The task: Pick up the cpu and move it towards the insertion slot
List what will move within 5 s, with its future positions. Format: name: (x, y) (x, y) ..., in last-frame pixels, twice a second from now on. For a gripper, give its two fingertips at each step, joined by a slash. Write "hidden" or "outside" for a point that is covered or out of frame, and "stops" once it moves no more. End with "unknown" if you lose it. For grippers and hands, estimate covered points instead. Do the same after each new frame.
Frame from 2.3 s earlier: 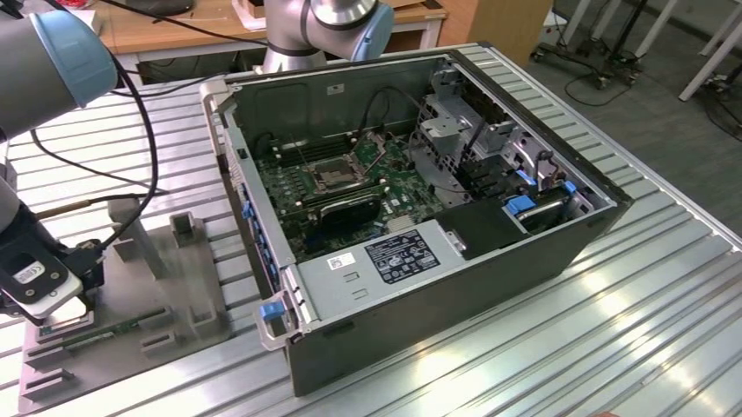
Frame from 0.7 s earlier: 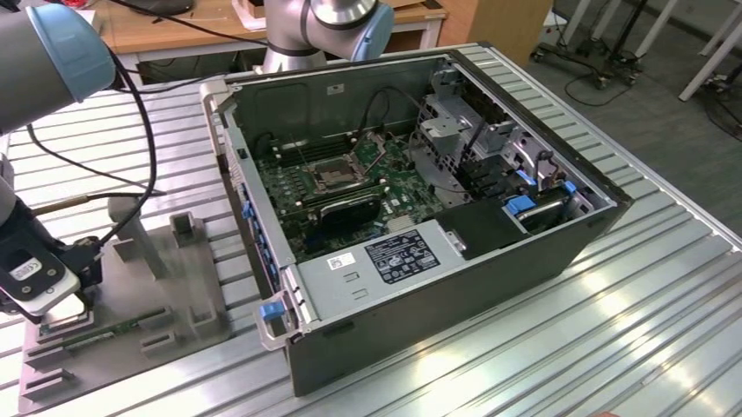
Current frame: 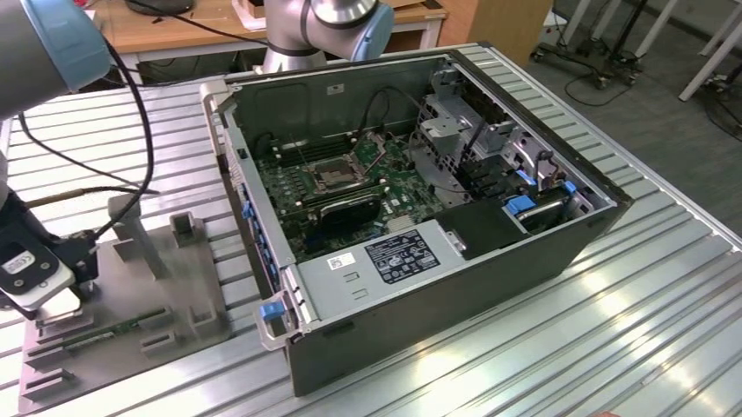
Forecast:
square silver CPU: (59, 303) (52, 296) (42, 287) (30, 276) (18, 265) (11, 253) (3, 241) (0, 227) hidden hidden hidden
gripper: (94, 302)/(52, 317) (88, 296)/(44, 311) (82, 289)/(36, 304) (74, 281)/(27, 296) (64, 271)/(15, 287) (54, 261)/(2, 276) (43, 249)/outside (31, 237)/outside (20, 226)/outside (11, 217)/outside (9, 215)/outside

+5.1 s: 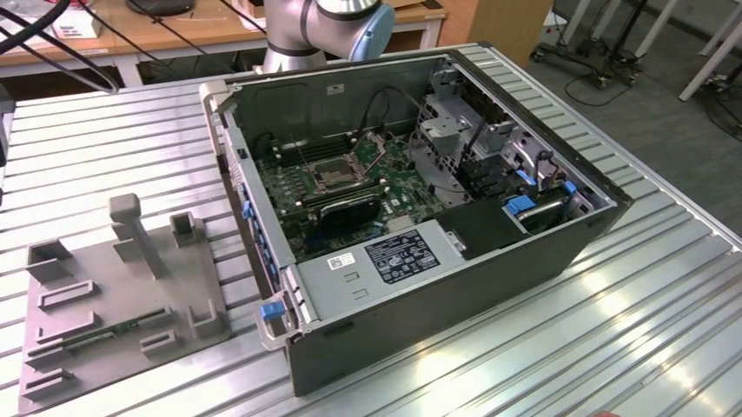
square silver CPU: hidden hidden (0, 197) (9, 194) (24, 189) (49, 184) (74, 178) (98, 174) (122, 170) (149, 164) (173, 159)
gripper: (9, 214)/outside (9, 214)/outside (22, 211)/outside (42, 206)/outside (67, 200)/(9, 215) (90, 194)/(35, 208) (113, 189)/(59, 202) (136, 183)/(85, 196) (159, 178)/(110, 190) (181, 172)/(134, 184) (203, 167)/(157, 178)

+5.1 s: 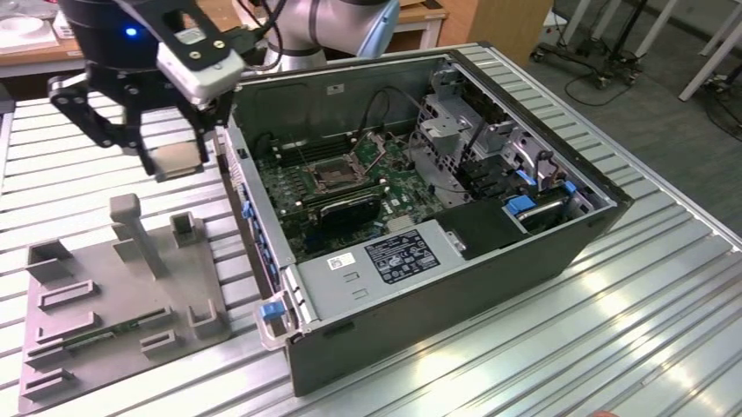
square silver CPU: (176, 159) (205, 153) (226, 149) (248, 145) (266, 141) (283, 137) (303, 134) (321, 130) (337, 126) (346, 125) (354, 123)
gripper: (207, 166)/(162, 177) (229, 161)/(185, 172) (249, 155)/(208, 166) (270, 151)/(230, 161) (288, 146)/(250, 156) (306, 142)/(269, 151) (323, 138)/(287, 147) (340, 134)/(305, 143) (355, 130)/(322, 139) (370, 127)/(338, 135) (378, 125)/(347, 133)

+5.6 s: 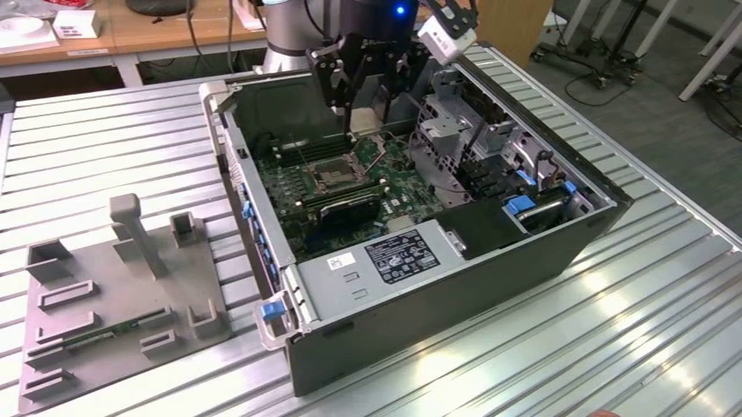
square silver CPU: (364, 122) (362, 119) (358, 116) (354, 111) (349, 107) (345, 103) (342, 101) (339, 98) stops
gripper: (378, 125)/(347, 133) (376, 123)/(345, 131) (373, 119)/(341, 127) (368, 115)/(338, 123) (364, 111)/(334, 118) (360, 106)/(330, 113) (356, 103)/(326, 110) (353, 102)/(323, 108) stops

